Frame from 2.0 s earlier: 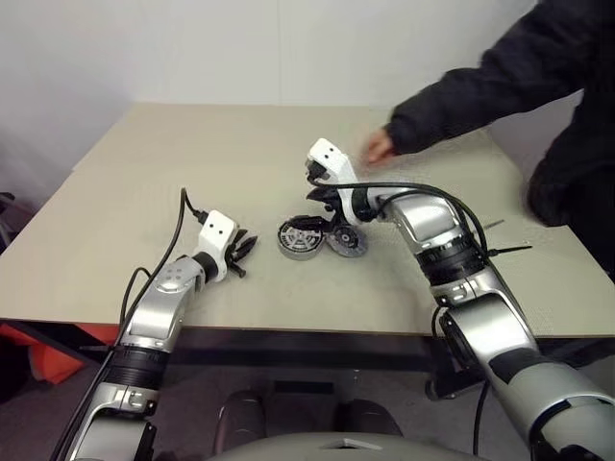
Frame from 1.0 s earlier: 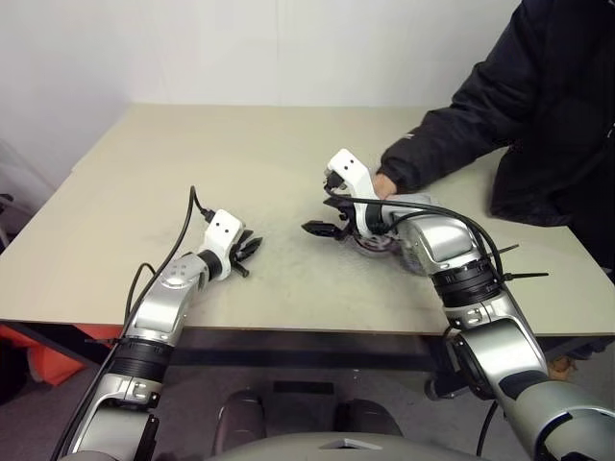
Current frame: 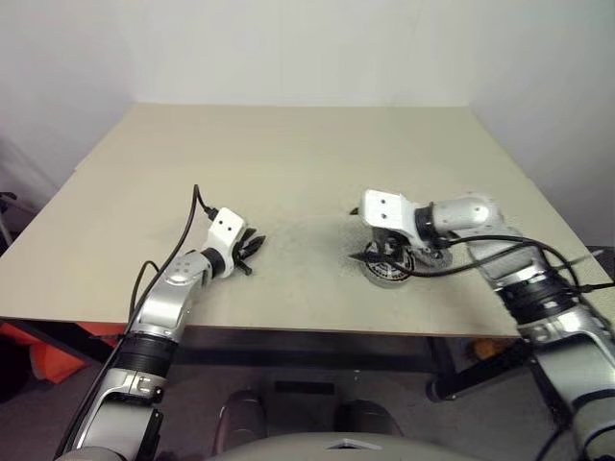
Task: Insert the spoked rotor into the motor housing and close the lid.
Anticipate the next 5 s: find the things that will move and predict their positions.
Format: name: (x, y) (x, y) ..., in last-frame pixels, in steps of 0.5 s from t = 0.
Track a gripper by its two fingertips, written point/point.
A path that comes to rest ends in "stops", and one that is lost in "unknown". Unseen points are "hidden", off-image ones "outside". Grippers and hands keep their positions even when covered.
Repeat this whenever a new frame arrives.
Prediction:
gray round motor housing: (387, 264) (386, 263) (386, 263) (386, 263) (386, 263) (377, 254) (355, 230) (329, 215) (307, 231) (300, 231) (299, 232)
silver spoked rotor: (389, 261) (387, 259) (387, 259) (387, 259) (387, 259) (377, 251) (357, 226) (332, 209) (309, 226) (300, 227) (299, 227)
gray hinged housing lid: (431, 252) hidden (423, 250) (421, 248) (423, 248) (414, 244) (394, 232) (369, 227) (351, 237) (346, 236) (344, 236)
left gripper: (257, 229)/(265, 235) (273, 226)/(283, 232) (273, 228)/(283, 235) (272, 228)/(281, 235) (270, 230)/(279, 237) (268, 231)/(277, 238) (263, 232)/(273, 238) (257, 232)/(266, 239) (245, 236)/(256, 243) (246, 235)/(256, 242) (253, 231)/(262, 238)
right gripper: (348, 255)/(350, 213) (399, 281)/(383, 238) (417, 294)/(394, 254) (419, 303)/(393, 264) (418, 295)/(396, 270) (400, 278)/(386, 259) (364, 251)/(362, 227) (328, 232)/(333, 206) (305, 244)/(311, 220) (304, 242)/(310, 222) (319, 241)/(326, 232)

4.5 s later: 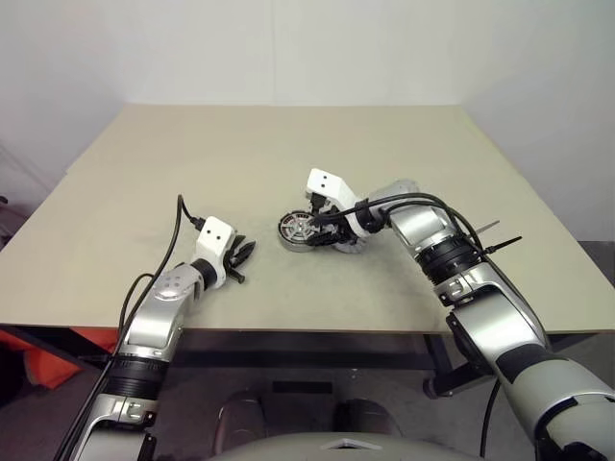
gray hinged housing lid: (346, 236) (344, 236) (343, 236) (342, 235) (342, 234) (340, 227) (335, 219) (319, 215) (303, 223) (295, 228) (296, 228)
left gripper: (246, 235)/(256, 242) (253, 231)/(262, 238) (259, 227)/(268, 234) (263, 225)/(272, 232) (260, 227)/(270, 233) (259, 227)/(269, 233) (258, 227)/(267, 234) (255, 226)/(264, 233) (250, 221)/(259, 228) (244, 220)/(254, 227) (243, 223)/(253, 230)
right gripper: (304, 242)/(310, 222) (319, 241)/(326, 232) (335, 240)/(342, 243) (347, 243)/(354, 252) (343, 241)/(351, 251) (336, 222)/(348, 240) (323, 198)/(334, 225) (306, 192)/(320, 211) (289, 219)/(312, 212) (277, 234)/(301, 214) (274, 231)/(297, 211)

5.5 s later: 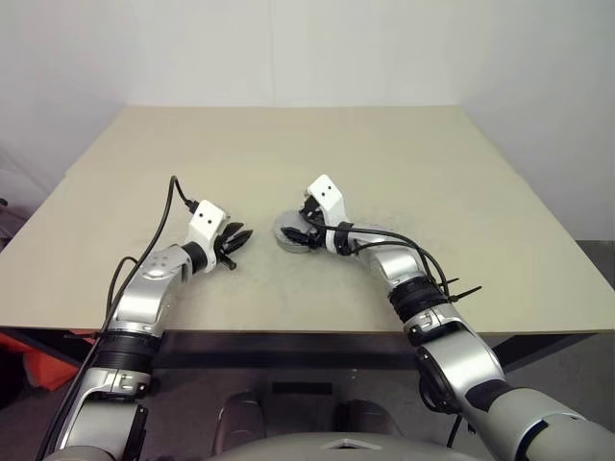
left gripper: (243, 223)/(253, 230) (243, 224)/(253, 231) (243, 224)/(253, 231) (242, 224)/(252, 230) (242, 224)/(252, 230) (242, 225)/(252, 231) (276, 212)/(283, 214) (279, 218)/(286, 221) (285, 224)/(293, 227) stops
right gripper: (281, 229)/(300, 211) (279, 232)/(300, 213) (283, 230)/(302, 210) (284, 229)/(304, 210) (284, 231)/(304, 212) (283, 231)/(303, 212) (283, 232)/(301, 212) (285, 232)/(302, 212) (293, 234)/(312, 213) (297, 231)/(315, 225) (301, 228)/(318, 236)

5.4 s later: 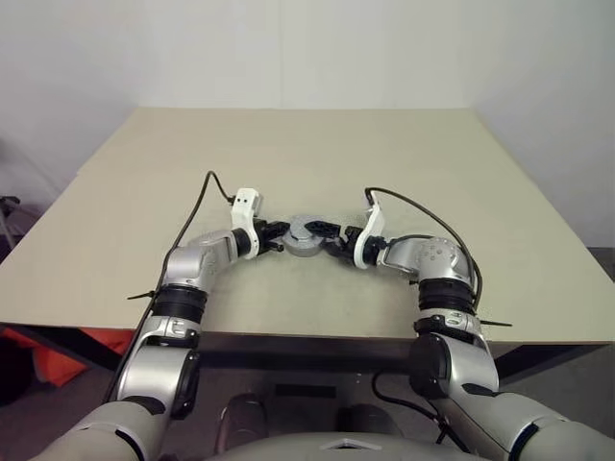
gray round motor housing: (305, 235) (299, 233) (296, 230) (294, 229) (291, 219) (288, 192) (279, 184) (277, 186) (274, 192) (203, 204) (182, 215)
gray hinged housing lid: (305, 230) (299, 228) (296, 226) (294, 224) (291, 214) (288, 187) (279, 179) (277, 182) (274, 189) (203, 200) (182, 211)
left gripper: (283, 222)/(290, 226) (277, 221)/(284, 224) (273, 220)/(281, 223) (270, 218)/(278, 221) (231, 196)/(238, 198) (236, 187)/(235, 195) (253, 174)/(252, 197) (271, 169)/(270, 197) (273, 176)/(270, 201) (200, 187)/(201, 209) (176, 198)/(178, 218)
right gripper: (305, 226)/(320, 245) (298, 222)/(314, 241) (298, 220)/(311, 238) (297, 217)/(308, 236) (300, 207)/(306, 228) (298, 181)/(301, 203) (290, 173)/(295, 195) (287, 175)/(292, 197) (287, 168)/(297, 194) (299, 167)/(311, 191) (296, 172)/(310, 195)

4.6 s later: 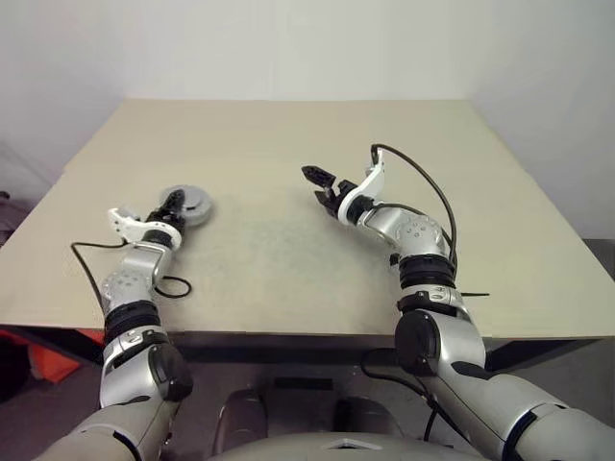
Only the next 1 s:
left gripper: (182, 189)/(184, 210) (175, 200)/(177, 220) (136, 176)/(141, 187)
right gripper: (302, 168)/(314, 191) (295, 173)/(308, 196) (290, 179)/(302, 189)

